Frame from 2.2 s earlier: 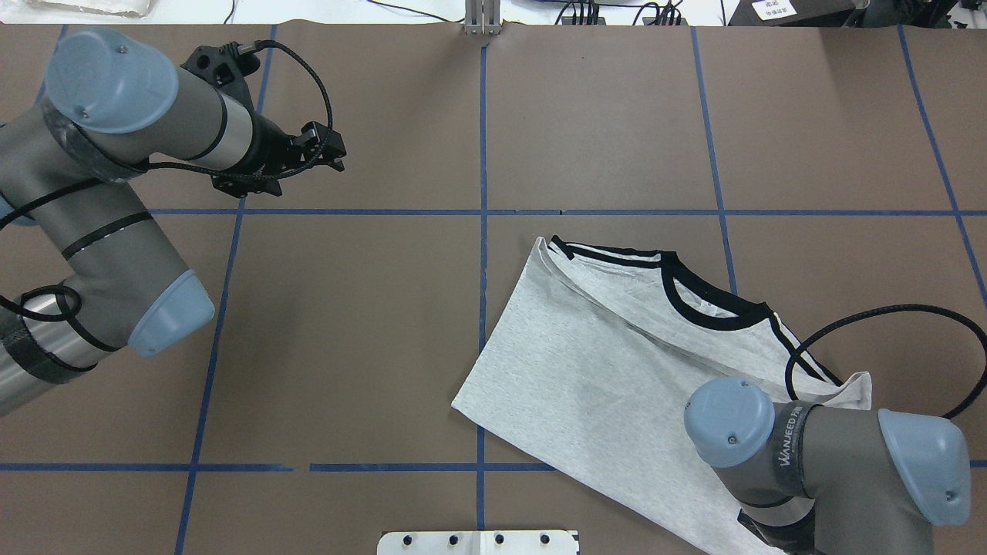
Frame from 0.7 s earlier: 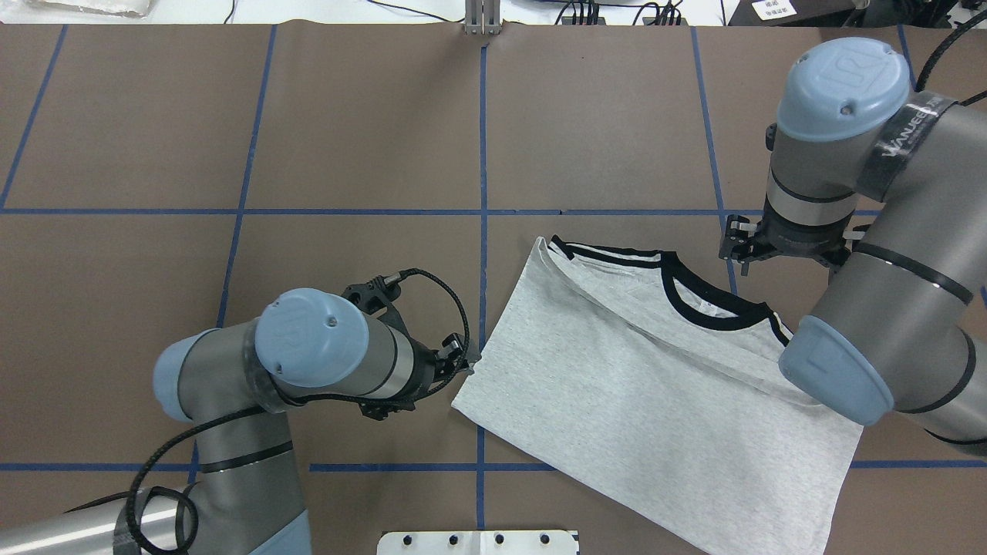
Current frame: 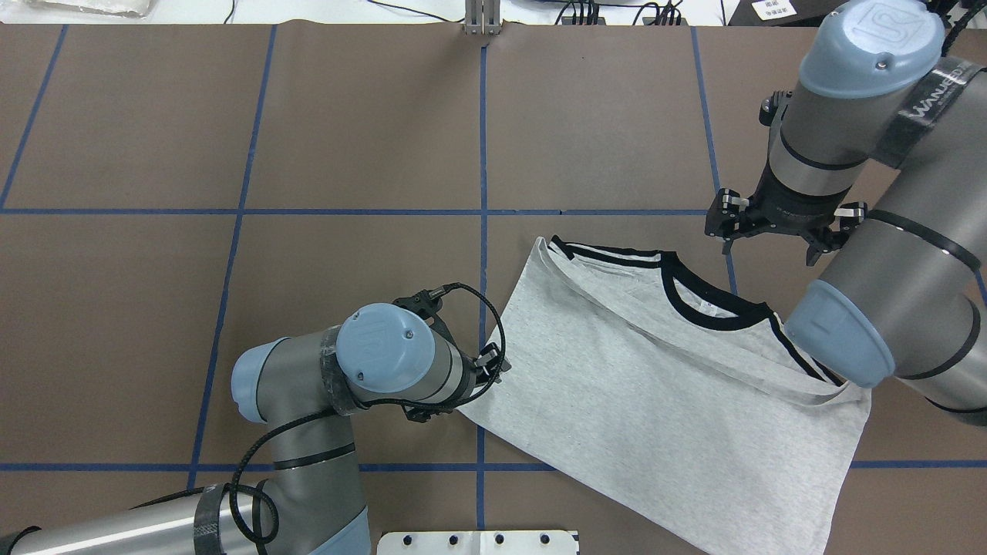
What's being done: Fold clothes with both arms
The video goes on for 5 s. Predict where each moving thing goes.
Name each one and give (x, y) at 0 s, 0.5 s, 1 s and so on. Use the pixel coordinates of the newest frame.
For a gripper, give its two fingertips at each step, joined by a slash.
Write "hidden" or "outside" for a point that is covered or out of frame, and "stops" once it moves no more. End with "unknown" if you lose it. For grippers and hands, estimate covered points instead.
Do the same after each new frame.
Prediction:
grey T-shirt with black trim: (672, 396) (672, 396) (672, 396) (672, 397) (669, 398) (640, 383) (577, 354) (528, 309) (517, 291) (512, 278) (507, 264)
robot's left gripper: (449, 405)/(496, 376) (452, 406)/(494, 380) (450, 408)/(487, 386) (463, 402)/(469, 399) (462, 409)/(464, 408) (439, 349)/(441, 348) (403, 254)/(404, 253) (385, 173)/(387, 173) (397, 129)/(399, 129) (411, 107)/(413, 106) (367, 77)/(406, 65)
robot's right gripper: (728, 251)/(805, 260) (730, 247)/(807, 258) (731, 247)/(808, 258) (733, 246)/(810, 257) (736, 243)/(813, 254) (724, 229)/(799, 240) (706, 216)/(779, 227) (698, 212)/(770, 223) (691, 209)/(762, 220) (685, 209)/(756, 221) (670, 210)/(739, 219)

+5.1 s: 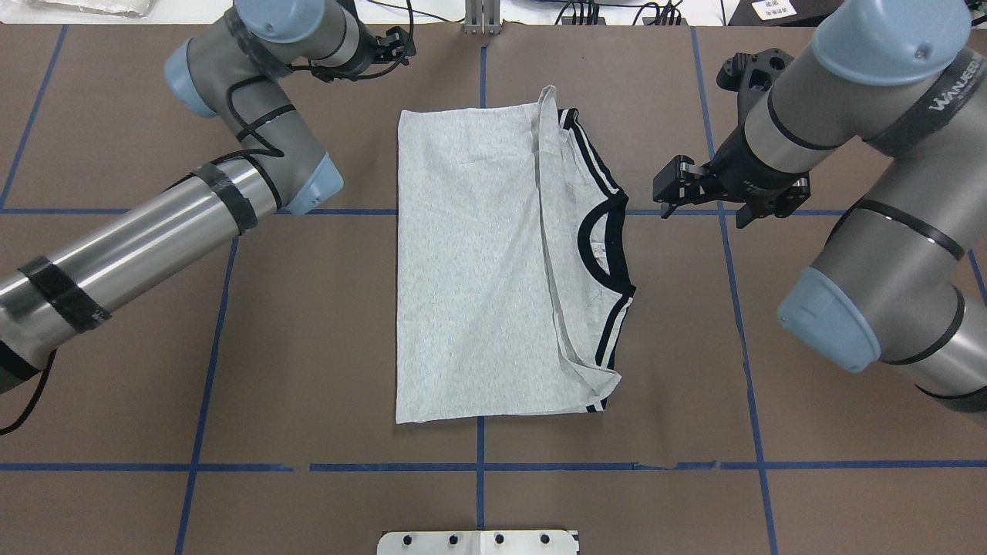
robot's left gripper: (357, 77)/(402, 64) (297, 110)/(353, 100) (256, 147)/(318, 136) (248, 158)/(312, 148) (249, 162)/(314, 151) (256, 170)/(320, 160) (261, 173)/(325, 164) (269, 179)/(333, 170) (277, 184)/(341, 175) stops
robot's right gripper: (664, 214)/(734, 222) (616, 256)/(683, 255) (563, 291)/(625, 281) (551, 336)/(608, 317) (553, 350)/(608, 330) (558, 356)/(613, 335) (565, 358)/(619, 338) (594, 356)/(649, 334) (640, 364)/(696, 341) (594, 329)/(650, 307) (554, 298)/(607, 279)

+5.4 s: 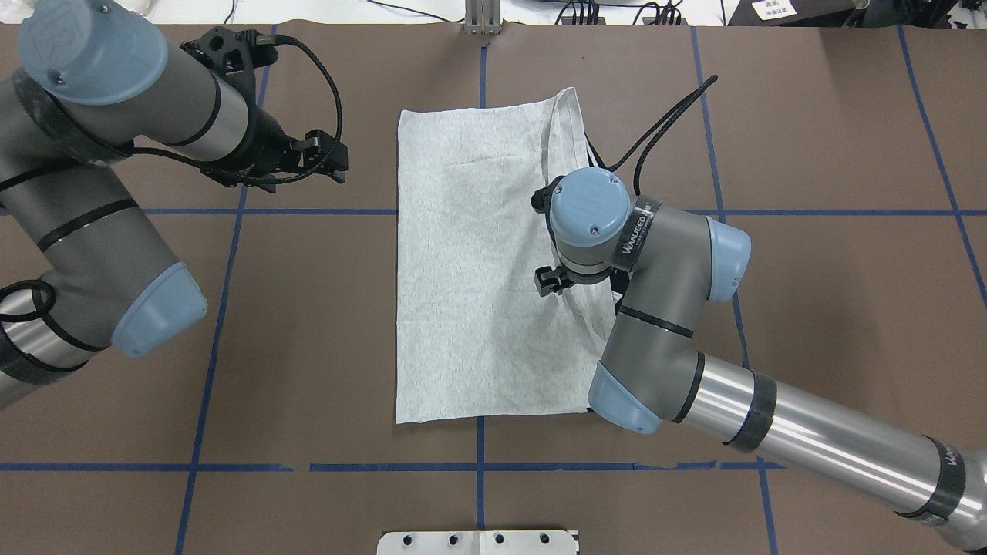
robot's left gripper: (277, 185)/(341, 177) (282, 185)/(344, 176) (286, 184)/(348, 176) (314, 217)/(375, 206) (337, 235)/(397, 221) (340, 232)/(401, 217) (342, 232)/(403, 218) (338, 238)/(398, 223) (353, 322)/(411, 299) (371, 409)/(426, 382) (375, 425)/(424, 402)
robot's right gripper: (561, 290)/(613, 270) (583, 283)/(634, 263) (621, 257)/(673, 235) (608, 242)/(664, 221) (563, 221)/(616, 202) (558, 203)/(608, 185) (582, 194)/(631, 174) (586, 187)/(635, 166) (589, 210)/(640, 194) (606, 240)/(660, 229) (608, 244)/(664, 235)

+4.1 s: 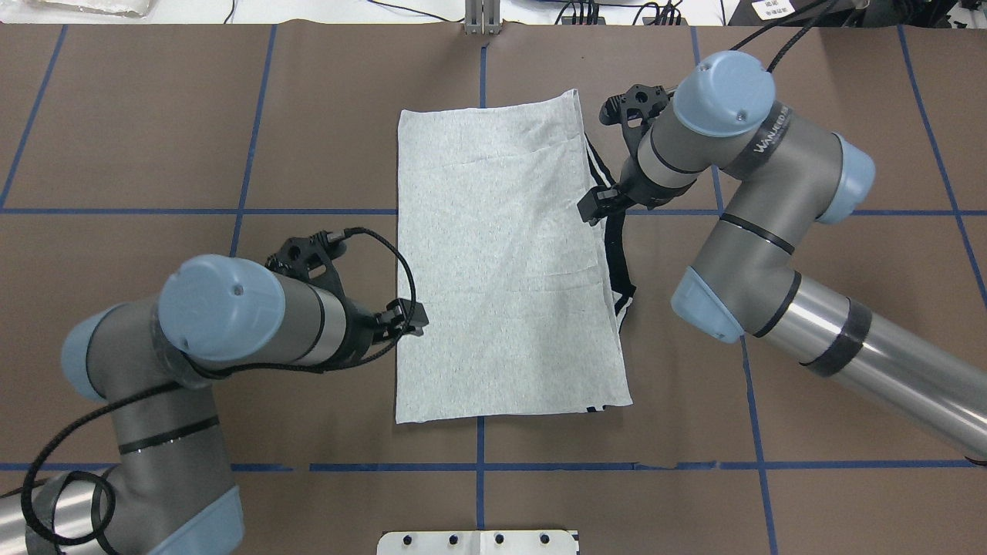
robot's left gripper: (360, 349)/(417, 324) (374, 419)/(427, 394) (377, 425)/(425, 403) (394, 421)/(426, 406) (396, 420)/(428, 406) (407, 416)/(423, 408) (416, 408)/(419, 407) (420, 400)/(422, 399) stops
robot's right gripper: (592, 219)/(645, 204) (607, 242)/(662, 232) (608, 245)/(664, 235) (610, 243)/(665, 234) (611, 242)/(667, 233) (612, 241)/(668, 233) (612, 241)/(668, 233) (596, 259)/(656, 264) (573, 326)/(631, 348) (563, 386)/(620, 414) (566, 390)/(621, 419)

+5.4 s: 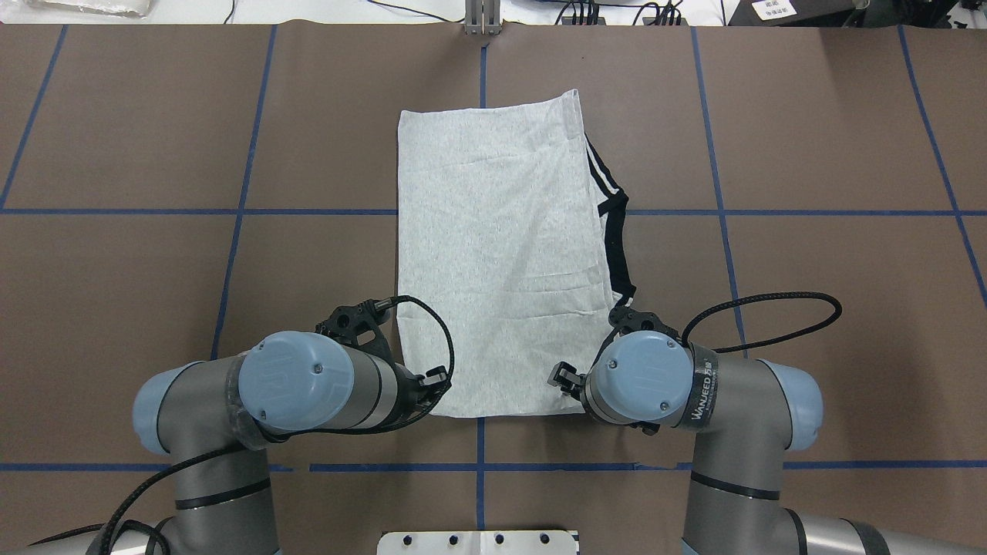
grey T-shirt with black trim: (506, 262) (506, 262) (510, 265) (511, 272) (505, 294) (499, 326) (493, 348) (494, 313) (499, 299) (503, 292) (501, 288)
robot's left gripper: (425, 402)/(428, 401) (426, 402)/(429, 401) (426, 402)/(428, 401) (426, 402)/(429, 401) (417, 414)/(420, 413) (399, 473)/(403, 471) (382, 485)/(386, 483) (376, 389)/(379, 388) (380, 300)/(383, 298) (395, 251)/(398, 249) (394, 237)/(397, 235)
robot's right gripper: (570, 390)/(624, 418) (571, 389)/(625, 417) (583, 398)/(607, 410) (585, 397)/(591, 400) (585, 404)/(591, 407) (595, 455)/(602, 459) (594, 444)/(600, 448) (580, 338)/(586, 342) (569, 279)/(575, 283) (556, 254)/(561, 257) (554, 241)/(561, 245)

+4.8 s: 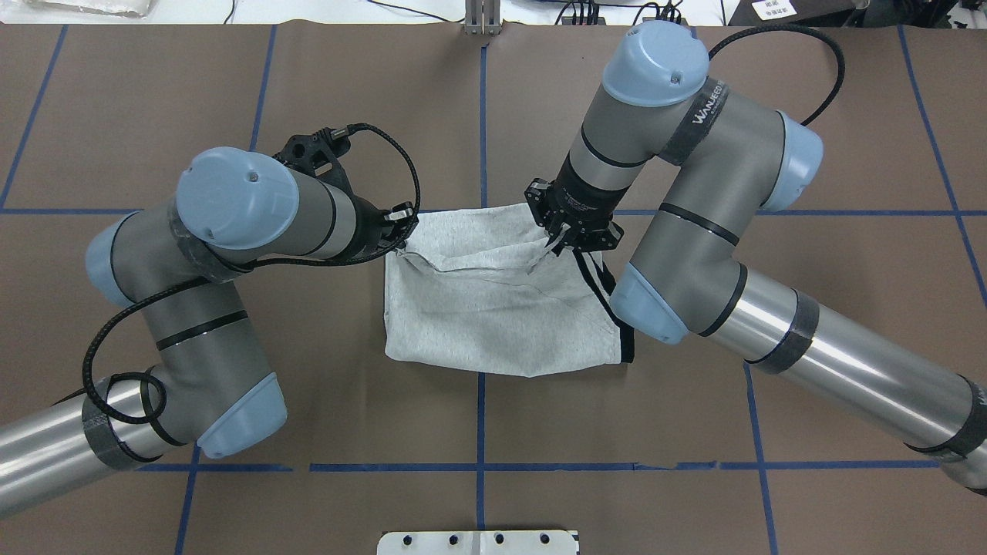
robot's left gripper: (397, 242)/(399, 241) (381, 225)/(392, 219) (342, 207)/(393, 182) (334, 224)/(383, 203) (347, 262)/(383, 237) (371, 300)/(405, 275) (391, 312)/(426, 288) (404, 334)/(440, 312) (407, 354)/(443, 331) (388, 374)/(425, 353) (376, 383)/(414, 363)
robot's right gripper: (552, 247)/(557, 251) (555, 212)/(587, 233) (553, 188)/(604, 223) (588, 154)/(643, 186) (675, 137)/(735, 159) (715, 131)/(777, 149) (720, 130)/(782, 147) (725, 130)/(787, 148) stops

